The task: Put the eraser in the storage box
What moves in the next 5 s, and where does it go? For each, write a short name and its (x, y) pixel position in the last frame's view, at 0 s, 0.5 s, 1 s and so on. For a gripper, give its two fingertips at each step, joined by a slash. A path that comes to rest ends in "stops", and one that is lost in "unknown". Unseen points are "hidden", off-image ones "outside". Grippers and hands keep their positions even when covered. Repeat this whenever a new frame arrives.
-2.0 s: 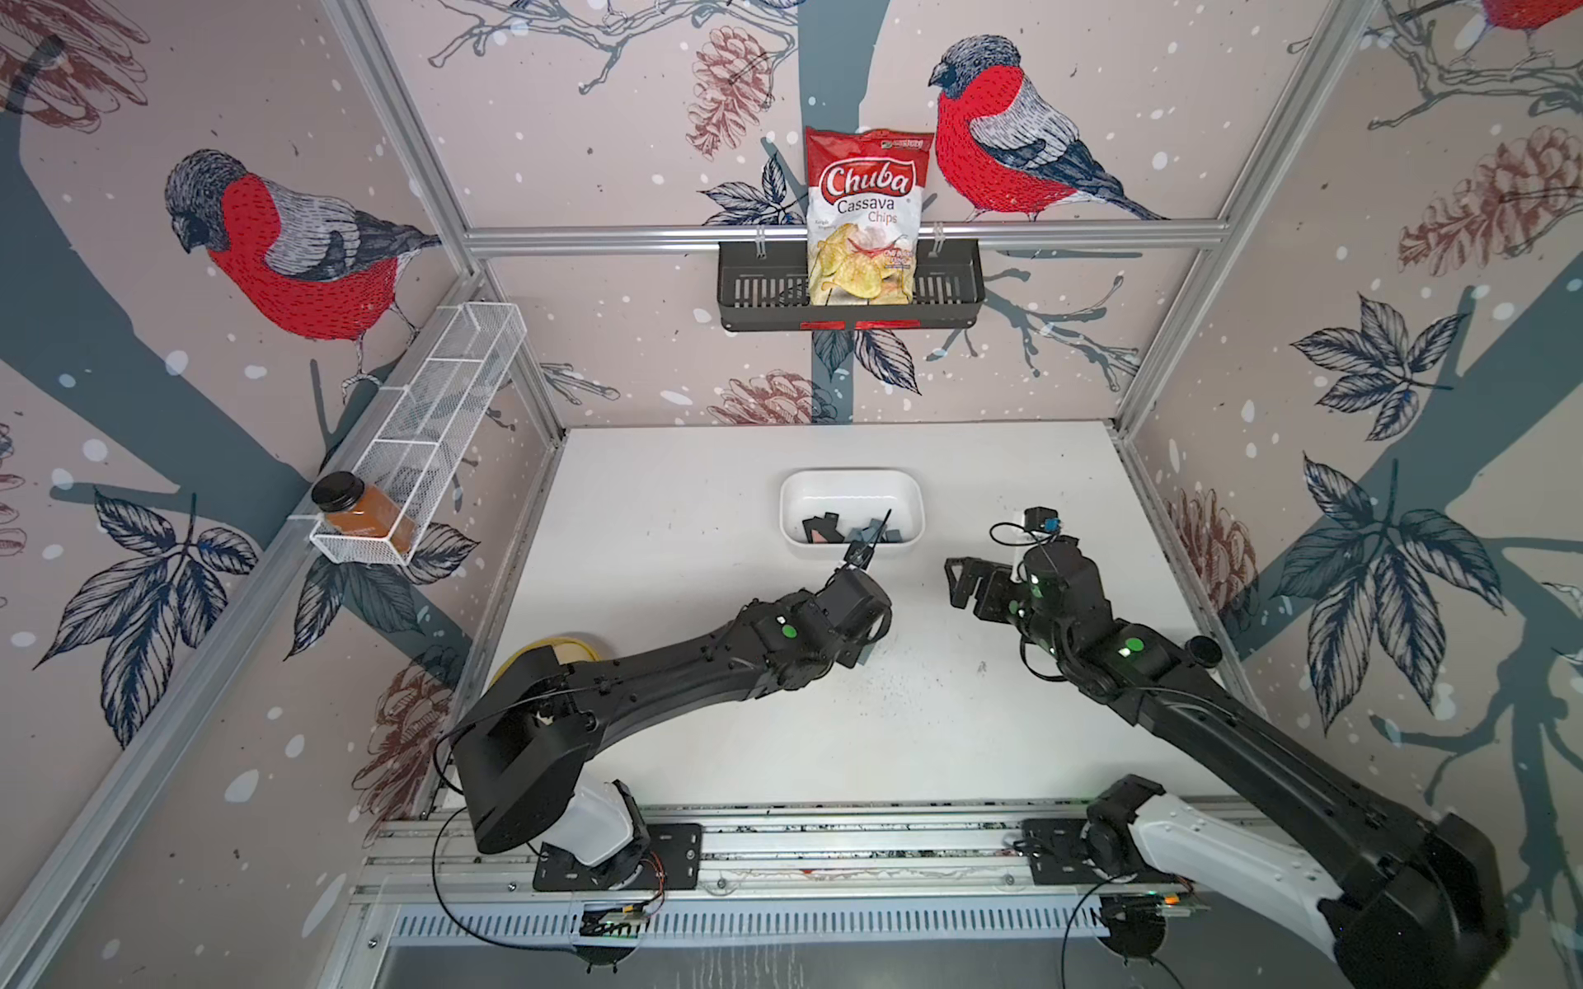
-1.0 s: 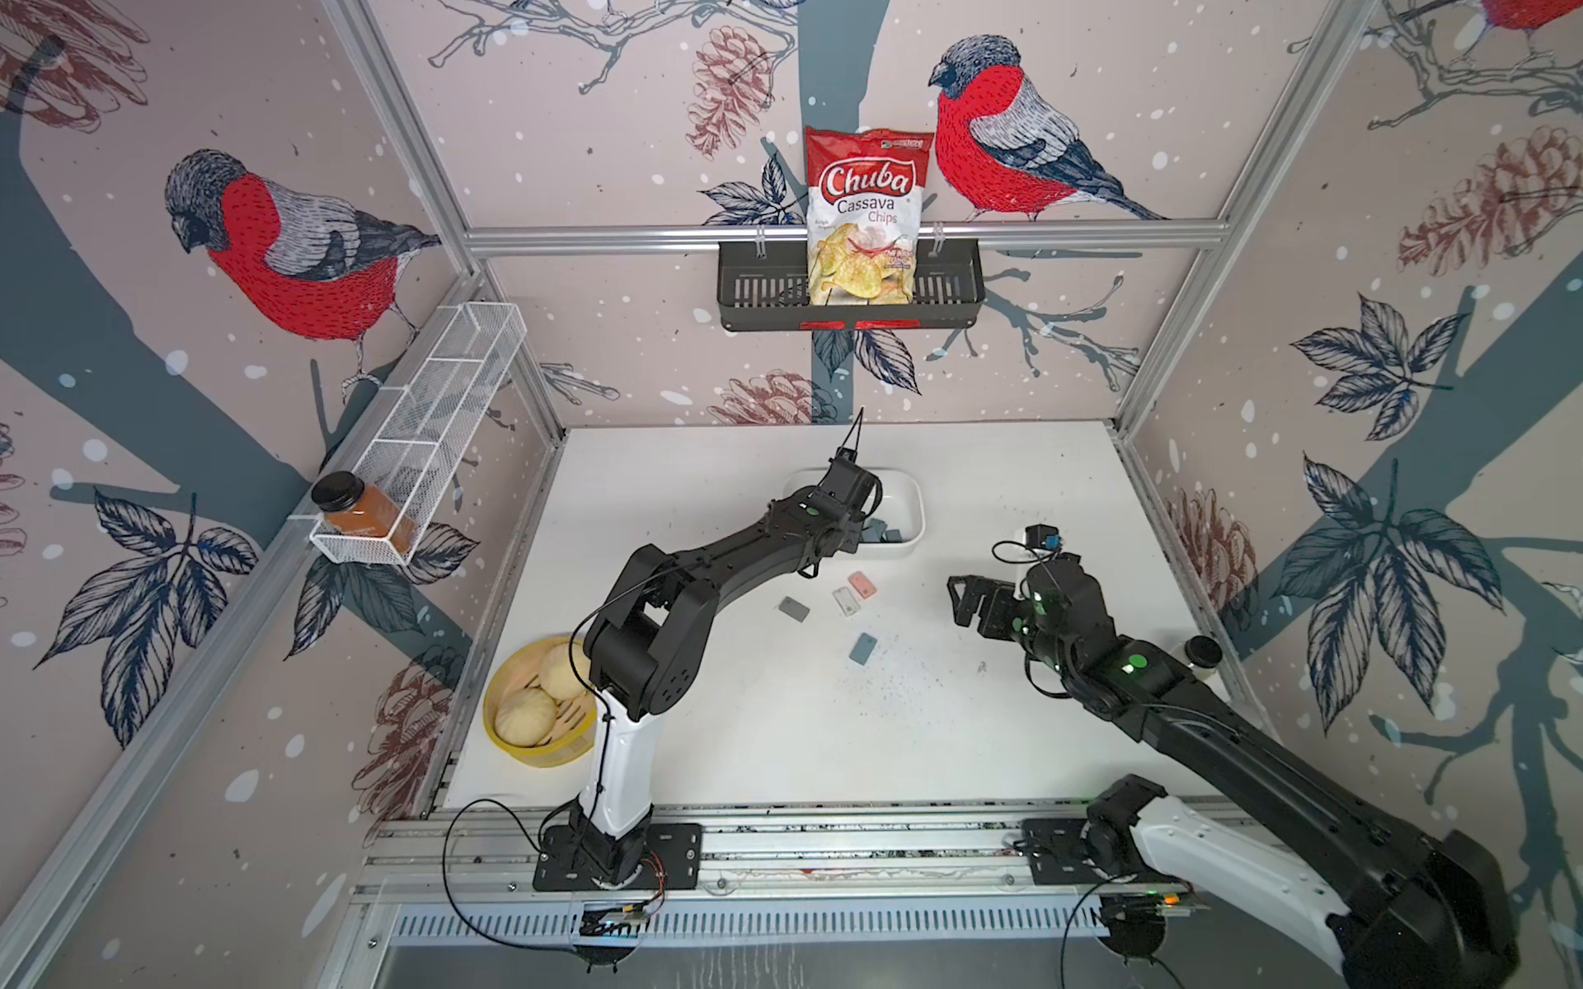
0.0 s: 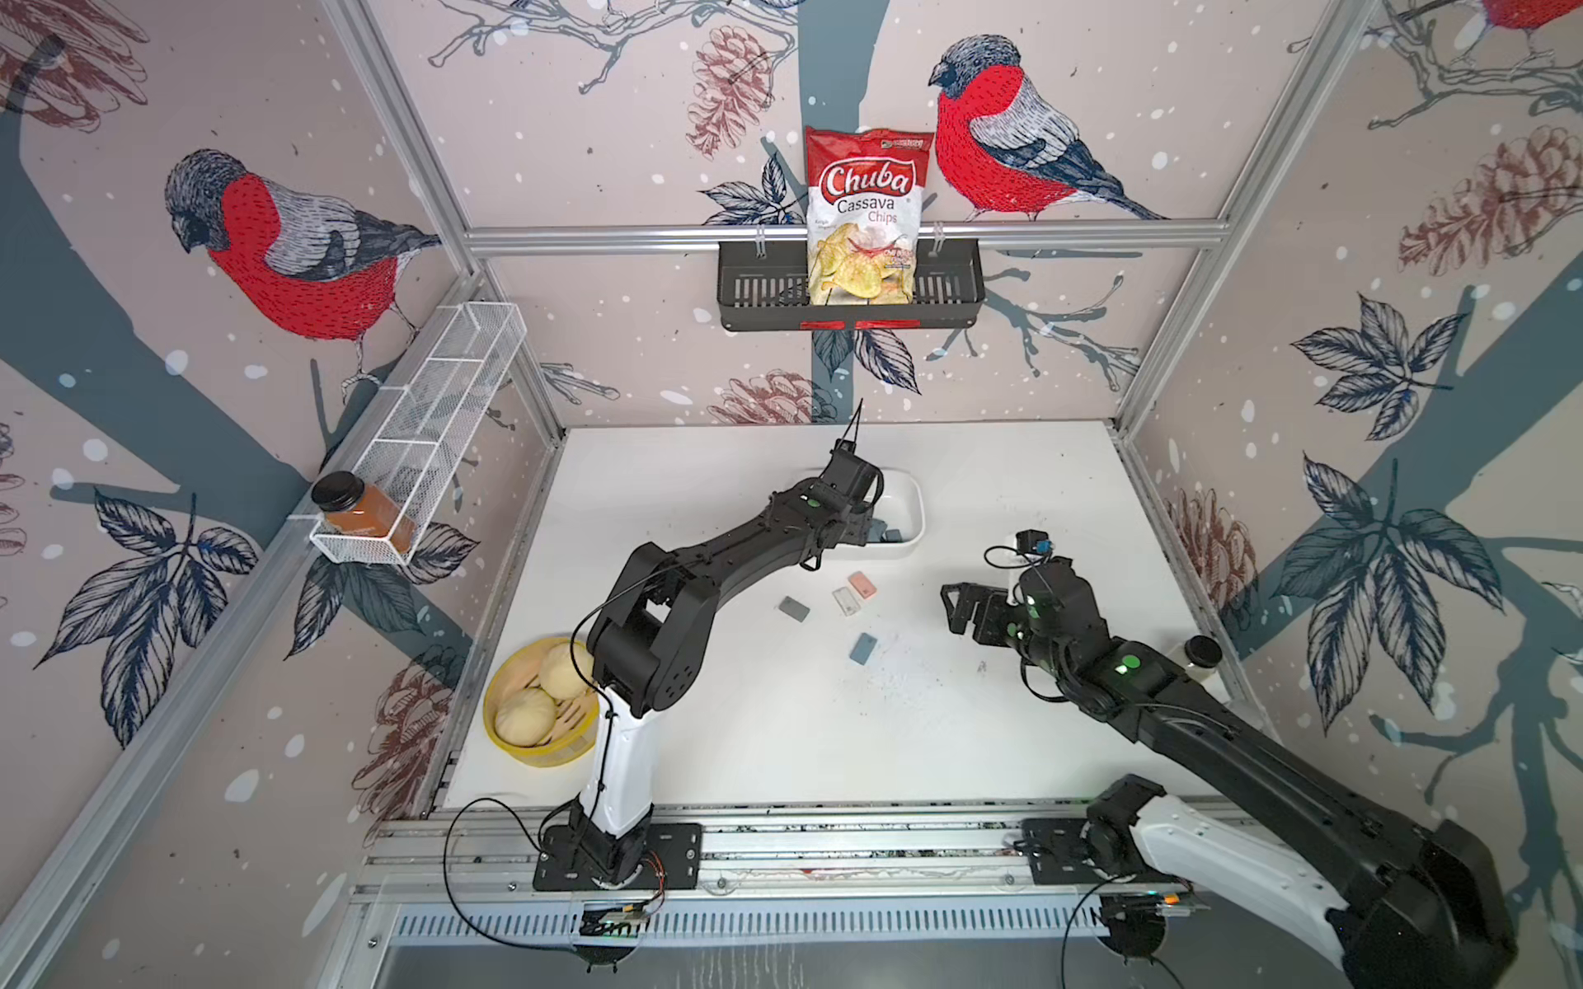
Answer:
robot's left gripper: (812, 504)/(856, 515) (781, 479)/(838, 485) (748, 507)/(806, 511) (719, 517)/(778, 517) stops
robot's right gripper: (943, 590)/(999, 598) (911, 614)/(967, 616) (868, 640)/(925, 639) (841, 651)/(898, 651) (838, 650)/(891, 652) (839, 648)/(886, 650) (843, 645)/(882, 647) stops

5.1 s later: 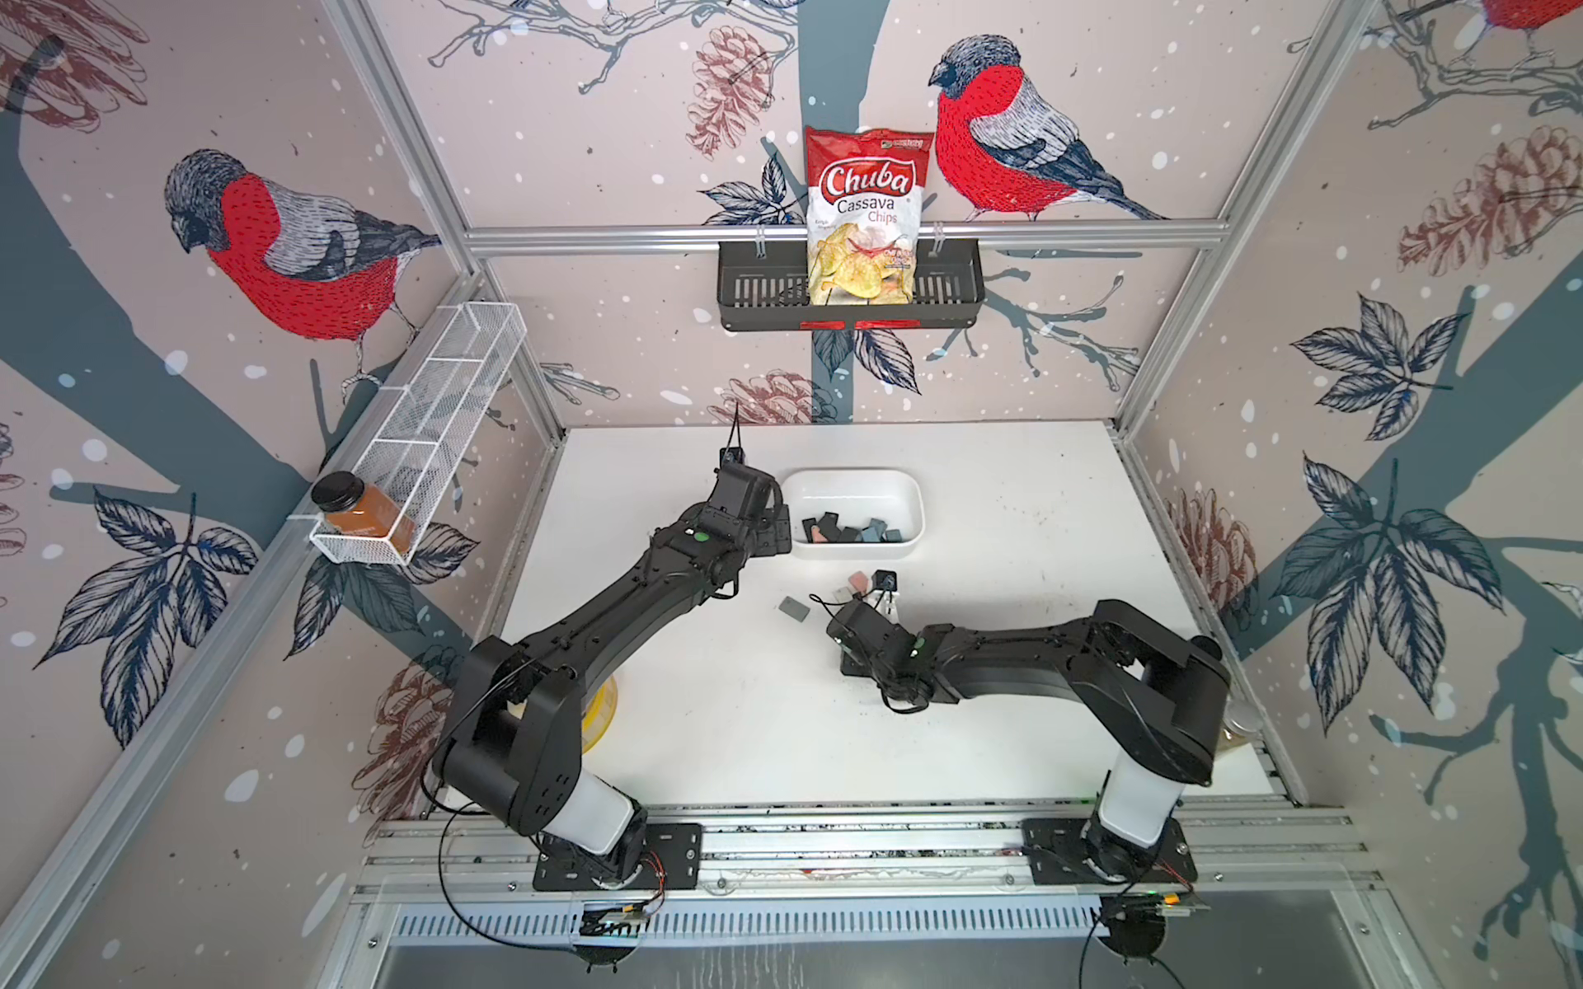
robot's left gripper: (720, 522)/(778, 519) (720, 522)/(778, 520) (720, 522)/(778, 520) (720, 522)/(778, 520) (722, 526)/(779, 525) (725, 530)/(782, 527) (727, 546)/(783, 539) (741, 590)/(797, 582) (755, 626)/(810, 608) (766, 631)/(816, 602) (775, 630)/(813, 597)
robot's right gripper: (852, 643)/(871, 645) (852, 643)/(871, 644) (854, 643)/(868, 643) (869, 632)/(883, 633) (882, 554)/(897, 556) (886, 508)/(901, 510) (875, 514)/(890, 517) (869, 514)/(899, 519) (894, 508)/(950, 520) (945, 539)/(1001, 554) (940, 562)/(993, 573)

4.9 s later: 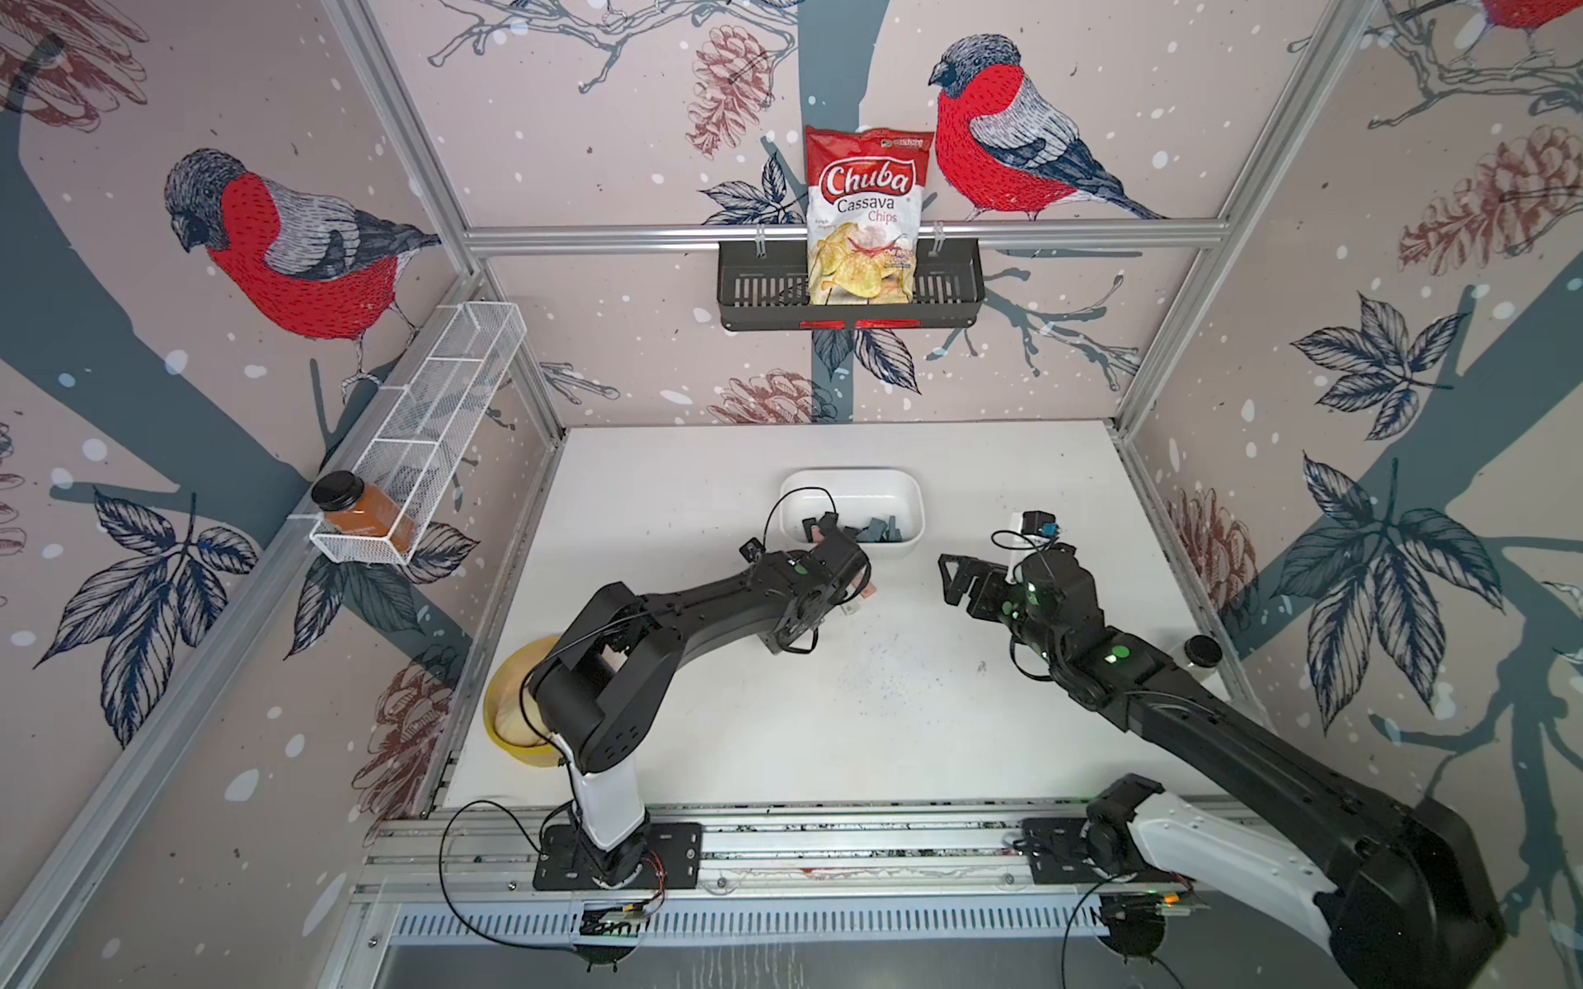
robot's left gripper: (775, 626)/(818, 590) (776, 632)/(811, 600) (782, 629)/(815, 597) (777, 629)/(805, 601) (776, 625)/(798, 604) (776, 625)/(799, 603) (794, 624)/(816, 603) (794, 625)/(813, 606) (788, 625)/(805, 608) (785, 626)/(799, 612) (785, 626)/(795, 616)

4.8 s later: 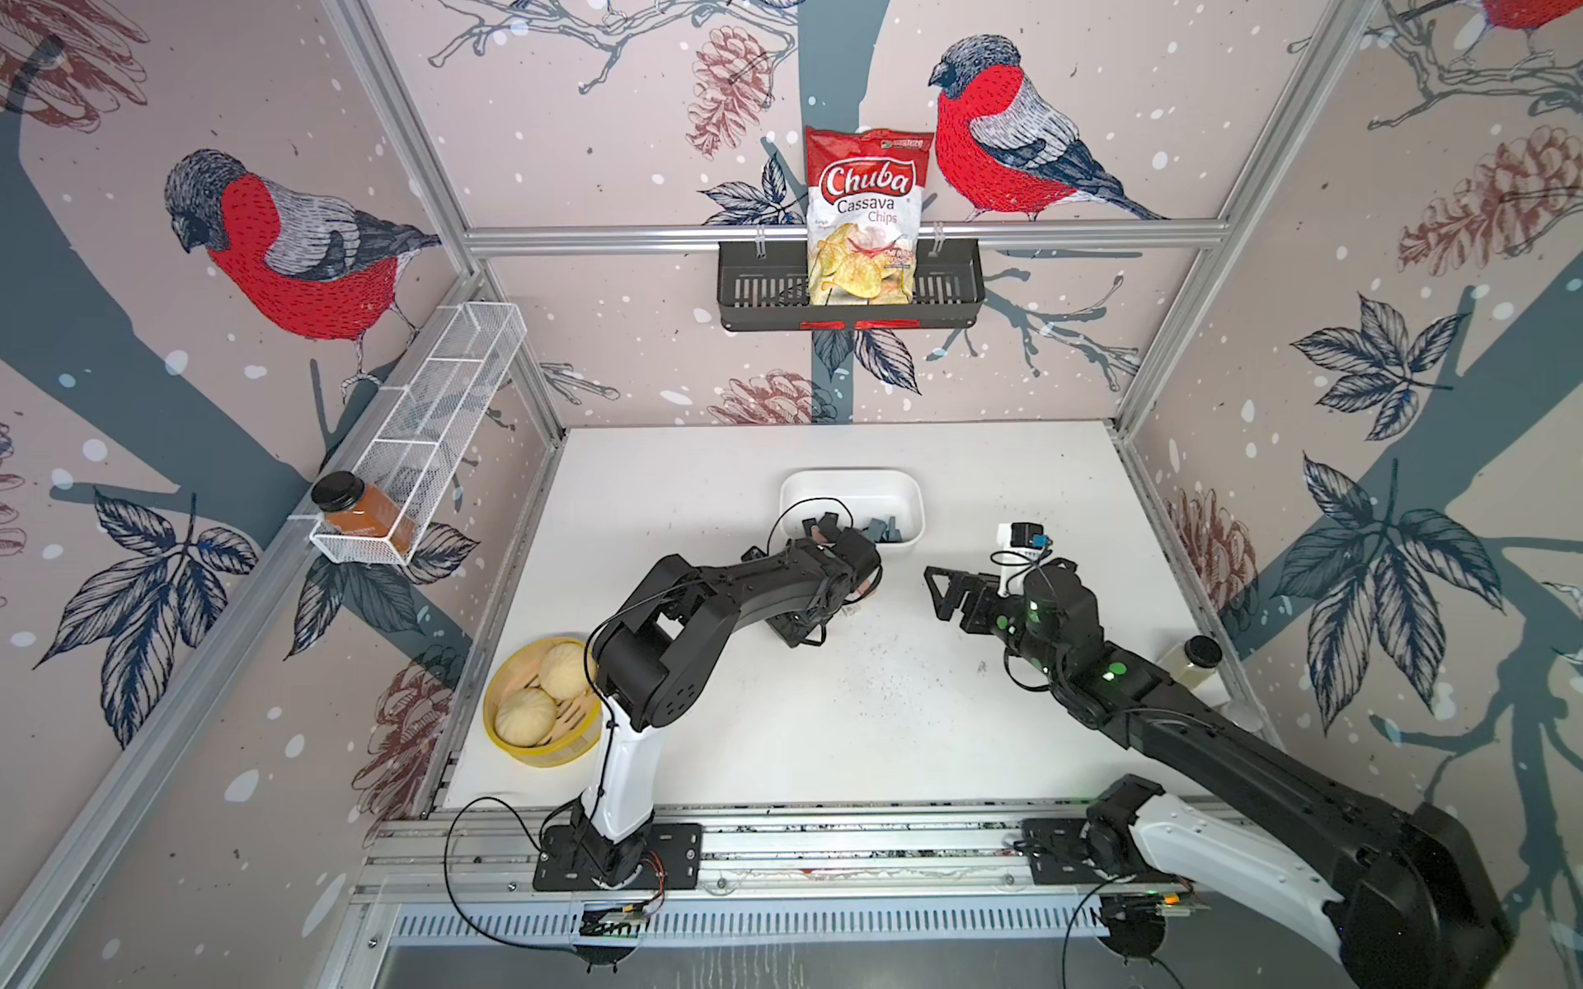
robot's left gripper: (785, 626)/(796, 615) (790, 628)/(798, 621) (791, 620)/(799, 613) (812, 567)/(821, 561) (817, 532)/(827, 527) (821, 525)/(835, 521) (814, 522)/(854, 510) (779, 516)/(836, 506) (735, 528)/(791, 518) (727, 527)/(782, 514) (717, 523)/(772, 507)
robot's right gripper: (927, 571)/(977, 577) (927, 572)/(977, 577) (928, 570)/(979, 576) (939, 567)/(990, 576) (943, 566)/(994, 575) (942, 567)/(993, 576) (938, 570)/(989, 579) (920, 579)/(971, 586) (864, 593)/(918, 591) (852, 596)/(907, 590) (852, 594)/(901, 586)

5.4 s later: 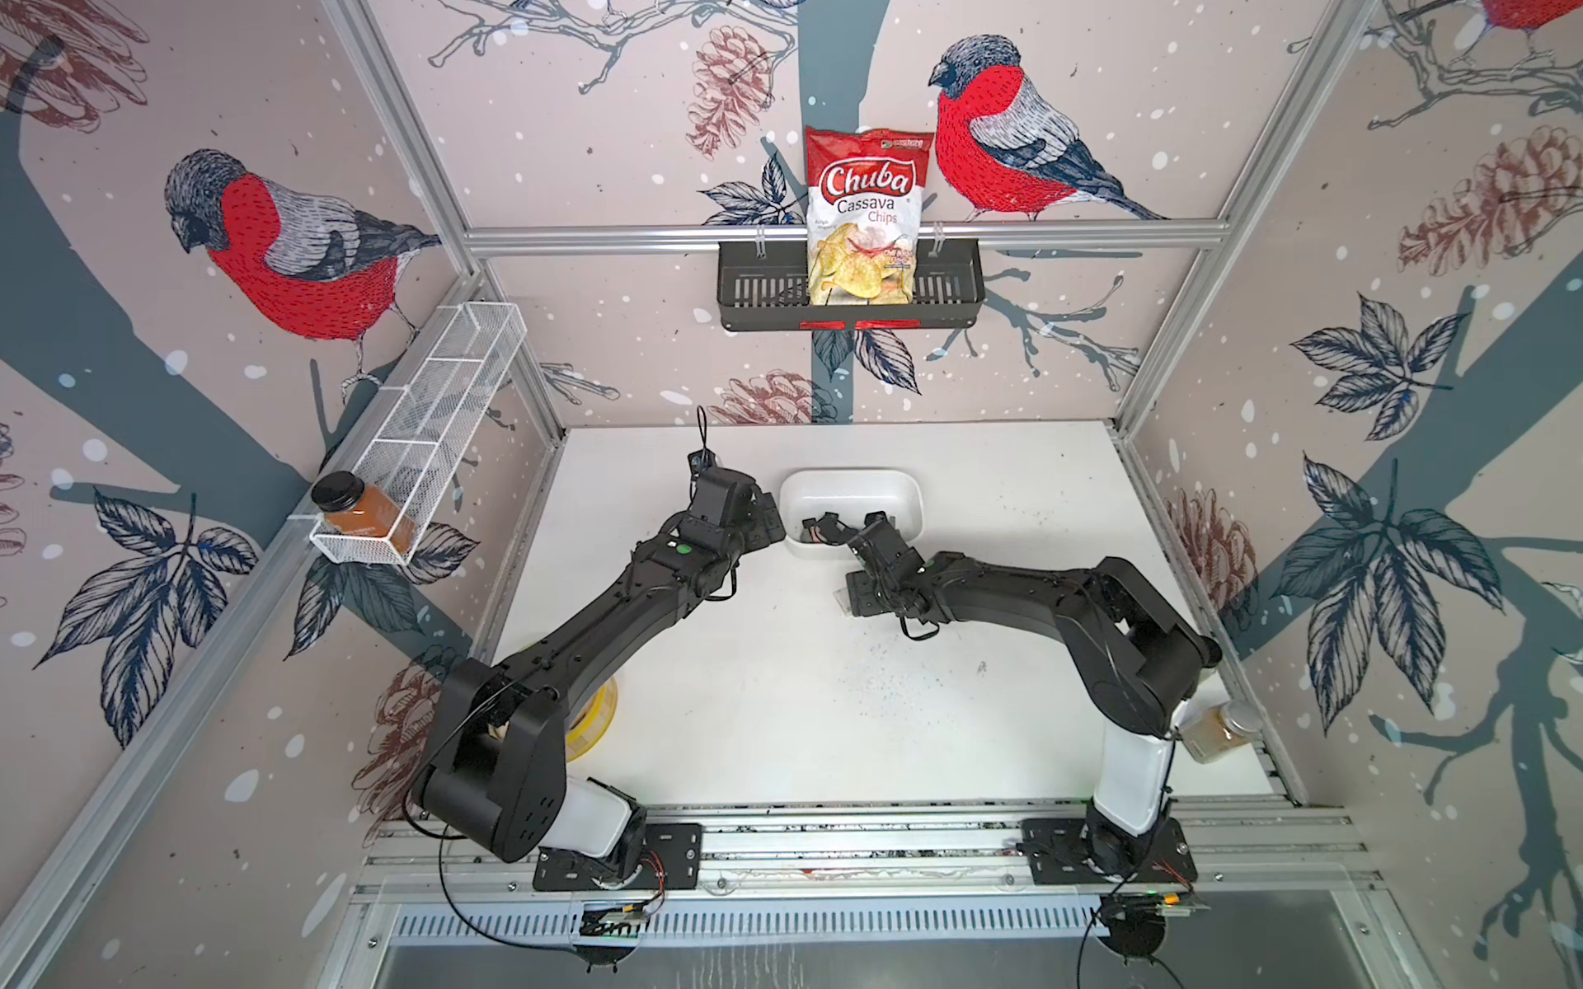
robot's right gripper: (854, 591)/(896, 582) (851, 592)/(886, 584) (852, 593)/(881, 586) (851, 592)/(874, 586) (851, 591)/(867, 587) (855, 592)/(868, 589) (862, 578)/(875, 574) (867, 527)/(881, 525) (869, 519)/(883, 518) (867, 520)/(885, 518) (863, 515)/(904, 512)

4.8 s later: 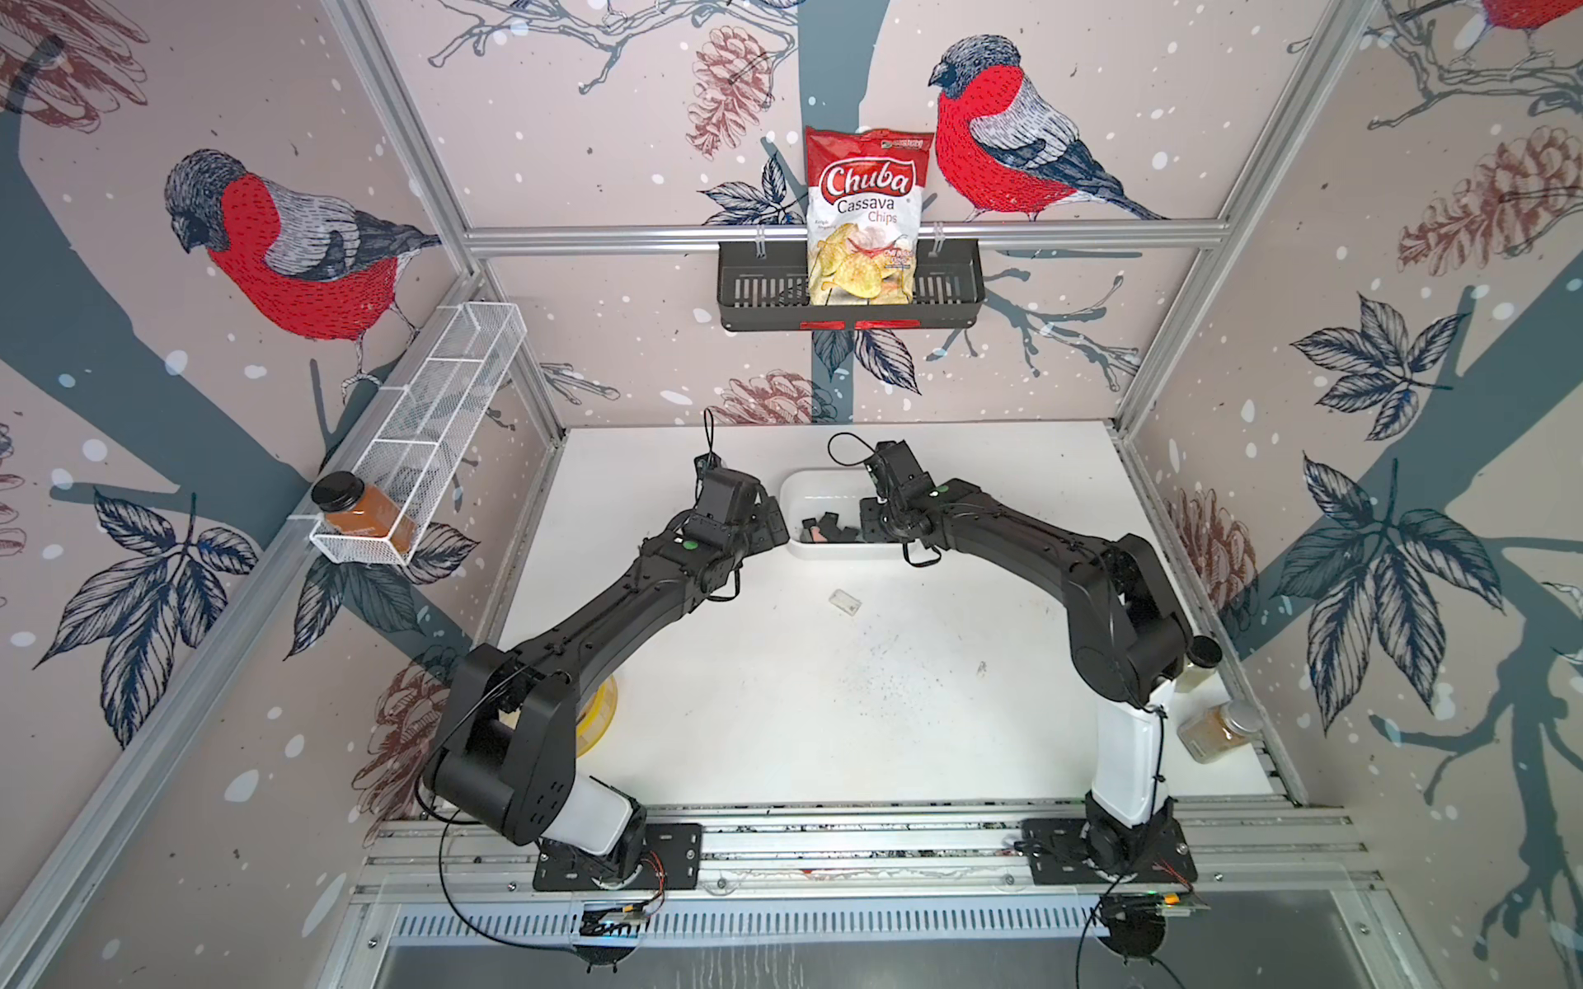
robot's left gripper: (721, 529)/(775, 513) (741, 533)/(794, 522) (788, 549)/(843, 551) (819, 580)/(870, 597) (818, 600)/(866, 620) (824, 597)/(870, 618) (833, 595)/(872, 614) (837, 596)/(873, 614) (838, 598)/(871, 614) stops
robot's right gripper: (863, 520)/(891, 517) (878, 516)/(938, 515) (954, 540)/(1017, 550) (991, 542)/(1053, 560) stops

